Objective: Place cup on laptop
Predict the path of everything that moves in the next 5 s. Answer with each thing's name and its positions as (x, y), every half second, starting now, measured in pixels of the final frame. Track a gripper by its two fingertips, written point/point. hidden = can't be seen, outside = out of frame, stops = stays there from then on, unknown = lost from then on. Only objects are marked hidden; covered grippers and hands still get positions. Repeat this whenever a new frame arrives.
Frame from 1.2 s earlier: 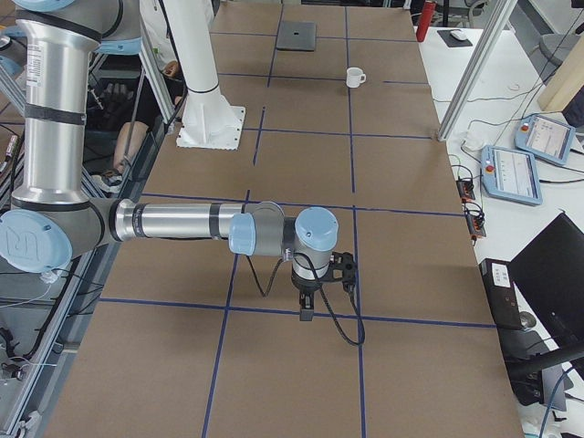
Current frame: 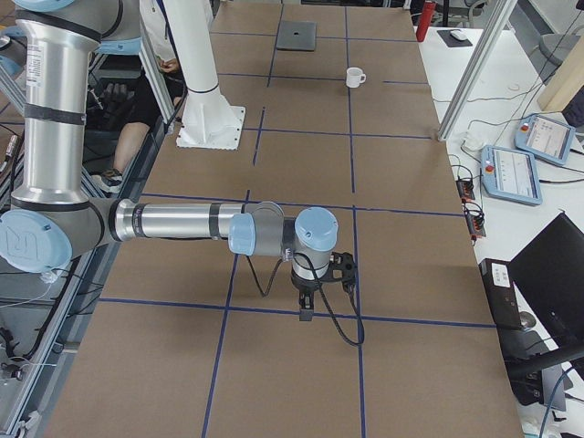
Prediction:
white cup: (355, 78) (355, 78) (355, 78) (355, 78) (355, 78) (356, 75) (339, 60) (317, 41) (300, 28) (297, 28) (295, 27)
right gripper: outside (351, 44)/(351, 39) (355, 55)/(355, 51) (360, 68)/(360, 63) (364, 81)/(364, 76) (366, 78)/(366, 75) (348, 62)/(348, 61) (326, 44)/(326, 42) (309, 31)/(309, 29) (306, 30)/(306, 28) (303, 29)/(303, 27)

